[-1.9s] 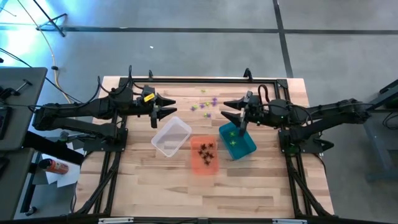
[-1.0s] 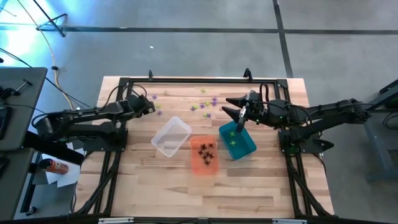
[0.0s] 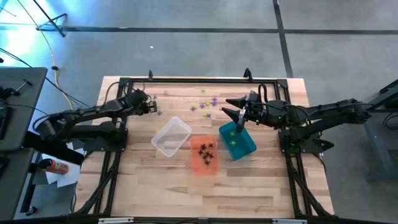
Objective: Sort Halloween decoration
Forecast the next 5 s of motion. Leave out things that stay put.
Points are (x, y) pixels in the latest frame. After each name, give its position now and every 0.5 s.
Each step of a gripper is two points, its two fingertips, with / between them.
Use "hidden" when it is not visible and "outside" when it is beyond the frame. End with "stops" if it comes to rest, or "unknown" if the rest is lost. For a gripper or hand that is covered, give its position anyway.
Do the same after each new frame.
robot's left gripper: (149, 108)/(149, 108) (160, 89)/(160, 89) (176, 111)/(176, 111) (188, 113)/(188, 113) (227, 126)/(227, 126) (232, 133)/(232, 133) (230, 131)/(231, 134) (227, 117)/(228, 125) (201, 94)/(202, 101) (181, 101)/(180, 108) (168, 97)/(167, 104)
robot's right gripper: (222, 108)/(226, 101) (222, 107)/(226, 100) (220, 117)/(221, 108) (222, 112)/(223, 103) (231, 101)/(233, 90) (230, 102)/(231, 92) (230, 102)/(231, 93) (230, 102)/(231, 92) (229, 103)/(230, 93) (226, 106)/(227, 96) (215, 107)/(217, 100)

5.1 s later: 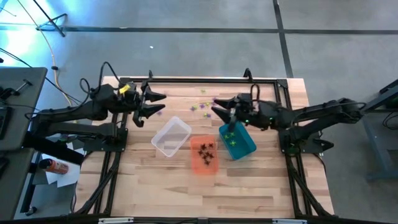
robot's left gripper: (166, 97)/(165, 105) (163, 90)/(163, 97) (162, 85)/(163, 92) (162, 86)/(164, 93) (163, 89)/(165, 95) stops
robot's right gripper: (212, 107)/(214, 101) (223, 98)/(231, 96) (242, 95)/(250, 95) (240, 98)/(247, 99) (243, 99)/(247, 99) (231, 86)/(231, 85) (230, 97)/(230, 97) (229, 117)/(229, 116) (239, 143)/(239, 143) (238, 144)/(239, 142) (230, 140)/(232, 132)

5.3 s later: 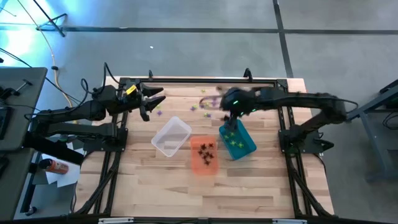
robot's left gripper: (164, 89)/(165, 96) (165, 89)/(167, 96) (187, 96)/(190, 101) (193, 106)/(196, 109) (197, 103)/(199, 106) (196, 103)/(198, 106) (194, 104)/(196, 107) (196, 102)/(196, 102) (194, 93)/(194, 93) (191, 100)/(195, 104) (193, 104)/(198, 109)
robot's right gripper: (221, 118)/(223, 110) (221, 104)/(224, 97) (223, 95)/(226, 89) (224, 96)/(227, 90) (224, 94)/(228, 88) (223, 94)/(227, 89) (219, 95)/(223, 90) stops

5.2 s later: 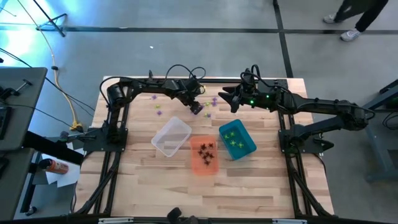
robot's left gripper: (193, 103)/(197, 108) (192, 98)/(192, 98) (188, 99)/(189, 100) (193, 97)/(195, 103) (192, 103)/(194, 107) (190, 98)/(190, 98) (188, 96)/(188, 96) (183, 108)/(183, 108) (189, 115)/(189, 115) (216, 128)/(216, 128) (235, 135)/(235, 135)
robot's right gripper: (219, 93)/(223, 89) (219, 93)/(223, 88) (219, 93)/(223, 88) (219, 92)/(224, 88) (220, 92)/(225, 87) (220, 92)/(225, 88) (220, 92)/(225, 87) (217, 101)/(219, 94) (217, 113)/(217, 105) (225, 97)/(223, 90) (231, 91)/(230, 84)

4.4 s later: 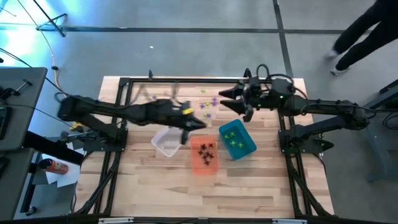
robot's left gripper: (207, 126)/(207, 126) (233, 136)/(233, 136) (231, 132)/(231, 135) (230, 129)/(231, 138) (230, 128)/(230, 137) (230, 127)/(231, 136) (233, 127)/(233, 136) (234, 129)/(234, 138) (210, 97)/(212, 106) (186, 104)/(189, 110) (171, 81)/(174, 89)
robot's right gripper: (221, 101)/(220, 93) (232, 91)/(231, 83) (228, 95)/(228, 87) (228, 93)/(228, 86) (238, 112)/(241, 106) (243, 127)/(249, 123) (236, 127)/(236, 127) (232, 126)/(232, 126) (234, 108)/(234, 108) (229, 103)/(229, 103) (210, 101)/(210, 101)

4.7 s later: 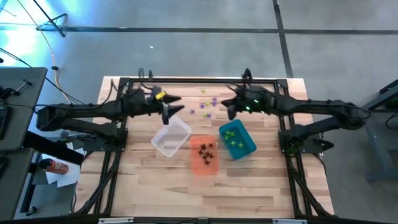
robot's left gripper: (181, 98)/(184, 105) (171, 82)/(174, 90) (173, 87)/(174, 94) (173, 87)/(174, 93) (172, 86)/(174, 93) (172, 87)/(174, 93) (172, 87)/(174, 93) (172, 82)/(173, 88) stops
robot's right gripper: (221, 102)/(221, 102) (203, 104)/(205, 103) (203, 116)/(206, 110) (204, 116)/(206, 110) (204, 117)/(206, 111) (195, 107)/(195, 107) (207, 101)/(207, 101) (225, 112)/(225, 112) (225, 113)/(225, 113) (230, 125)/(230, 125) (240, 138)/(240, 138)

